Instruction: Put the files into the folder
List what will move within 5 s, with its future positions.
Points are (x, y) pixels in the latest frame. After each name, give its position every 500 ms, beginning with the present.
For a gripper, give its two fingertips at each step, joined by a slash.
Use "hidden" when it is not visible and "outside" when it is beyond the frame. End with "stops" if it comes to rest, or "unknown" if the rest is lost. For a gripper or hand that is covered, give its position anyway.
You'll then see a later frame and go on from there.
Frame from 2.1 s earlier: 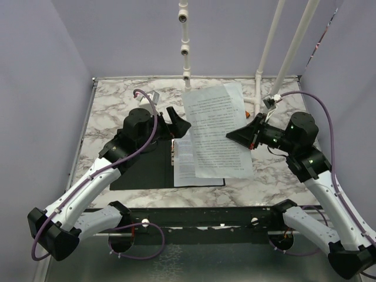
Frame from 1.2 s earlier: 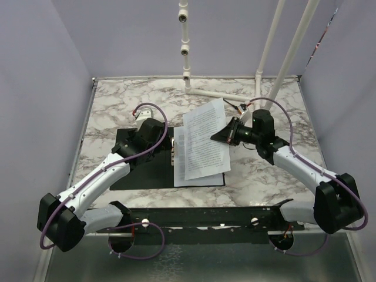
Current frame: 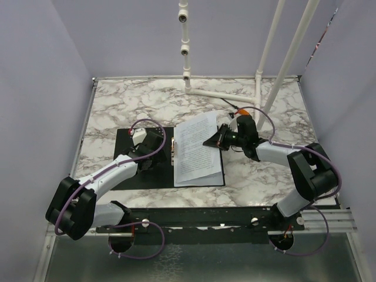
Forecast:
robot's left gripper: (142, 165)/(160, 157) (142, 165)/(160, 157) (142, 165)/(160, 157) (141, 164)/(159, 156) (141, 163)/(158, 155) (138, 160)/(156, 152) (134, 152)/(153, 143) (136, 145)/(156, 141) stops
robot's right gripper: (204, 144)/(204, 144) (202, 148)/(202, 148) (200, 146)/(202, 148) (200, 146)/(205, 150) (203, 146)/(210, 150) (210, 142)/(219, 145) (209, 131)/(220, 133) (180, 136)/(192, 136) (171, 144)/(181, 144) (173, 148)/(179, 148) (172, 149)/(177, 149)

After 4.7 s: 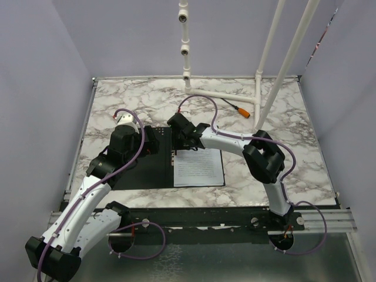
printed paper sheet: (198, 155) (198, 155) (199, 154) (205, 154) (212, 152) (219, 150) stops
grey folder with black interior: (169, 157) (169, 157) (169, 157) (176, 160) (183, 160) (190, 159) (193, 160) (193, 161) stops
robot's left gripper: (138, 144)/(158, 141) (138, 144)/(158, 141) (138, 144)/(158, 141) (138, 144)/(158, 141) (141, 145)/(161, 142) (149, 153)/(167, 150) (158, 164)/(177, 163) (156, 172)/(176, 171) (154, 178)/(173, 177) stops
robot's right gripper: (172, 148)/(178, 147) (173, 150)/(177, 150) (175, 150)/(176, 150) (180, 151)/(181, 151) (190, 151)/(191, 151) (197, 150)/(198, 149) (198, 151)/(199, 151) (197, 152)/(198, 151) (197, 153)/(198, 152) (197, 154)/(198, 153) (198, 156)/(199, 155)

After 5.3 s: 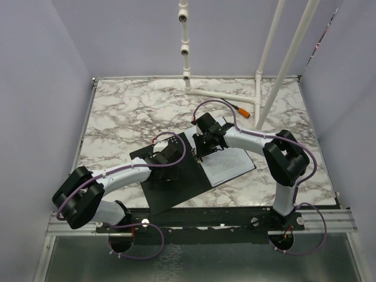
robot's right gripper: (198, 157)/(200, 156) (198, 156)/(202, 155) (200, 151)/(204, 149) (191, 152)/(196, 150) (192, 155)/(195, 153) (194, 157)/(196, 157) (197, 158)/(197, 158) (201, 163)/(201, 163) (202, 164)/(202, 164) (202, 165)/(202, 165) (199, 166)/(201, 165)

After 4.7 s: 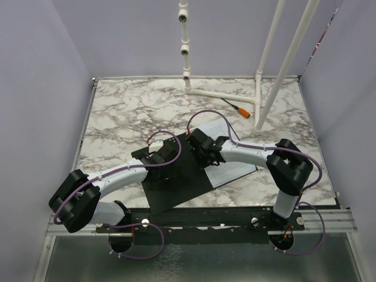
robot's left gripper: (152, 178)/(171, 175) (152, 177)/(171, 175) (153, 174)/(172, 172) (155, 156)/(176, 154) (151, 151)/(172, 151) (149, 151)/(171, 151) stops
robot's right gripper: (201, 166)/(201, 166) (198, 165)/(201, 164) (194, 155)/(199, 153) (195, 156)/(200, 155) (194, 156)/(197, 154) (196, 155)/(196, 155) (195, 155)/(196, 154) (195, 155)/(199, 153) (195, 157)/(198, 156) stops

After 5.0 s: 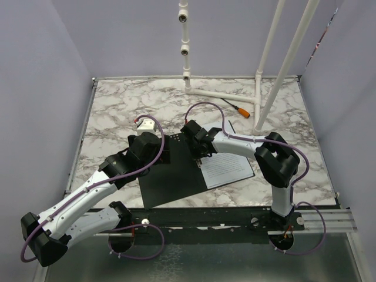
printed paper sheet: (222, 154) (223, 152) (222, 146) (225, 142) (229, 142) (228, 143) (228, 143) (225, 147) (222, 152) (210, 165) (209, 172)
grey folder with black interior: (191, 163) (191, 161) (191, 156) (192, 151) (192, 150) (190, 151) (189, 152) (188, 154) (189, 157) (192, 165) (191, 168)
robot's left gripper: (148, 151)/(169, 151) (140, 151)/(162, 149) (127, 144)/(149, 139) (127, 147)/(149, 141) (125, 153)/(145, 145) (131, 160)/(147, 153) (144, 160)/(153, 155) (151, 157)/(151, 157) (155, 157)/(155, 157) stops
robot's right gripper: (196, 157)/(196, 157) (197, 157)/(197, 156) (197, 149)/(197, 149) (201, 143)/(201, 143) (206, 142)/(206, 142) (207, 143)/(207, 143) (207, 144)/(207, 144) (206, 147)/(206, 147) (202, 152)/(202, 152) (195, 151)/(199, 151) (197, 146)/(210, 143)

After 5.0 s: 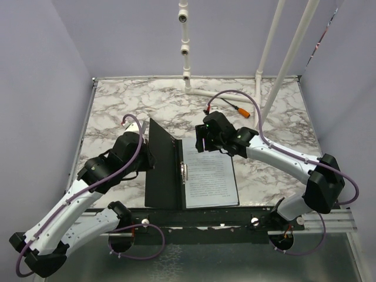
printed paper sheet: (209, 172) (206, 171) (201, 160) (201, 160) (200, 160) (195, 159) (194, 159) (193, 160) (193, 160) hidden hidden
grey folder with black interior: (191, 168) (190, 165) (188, 155) (189, 155) (190, 155) (193, 155) (191, 155) (191, 156) (192, 158) stops
robot's left gripper: (156, 159)/(156, 159) (157, 151)/(157, 151) (155, 140)/(155, 140) (157, 139)/(157, 139) (159, 139)/(160, 138) (165, 134)/(177, 134) (181, 136)/(195, 135) (188, 133)/(202, 132) (177, 127)/(194, 125) (149, 141)/(169, 135) (145, 155)/(161, 149)
robot's right gripper: (197, 146)/(210, 143) (214, 152)/(230, 150) (218, 154)/(234, 155) (213, 155)/(227, 157) (209, 153)/(223, 155) (205, 153)/(218, 154) (205, 153)/(218, 155) (206, 155)/(219, 157) (214, 157)/(229, 159) (228, 150)/(246, 152) (227, 143)/(243, 145)

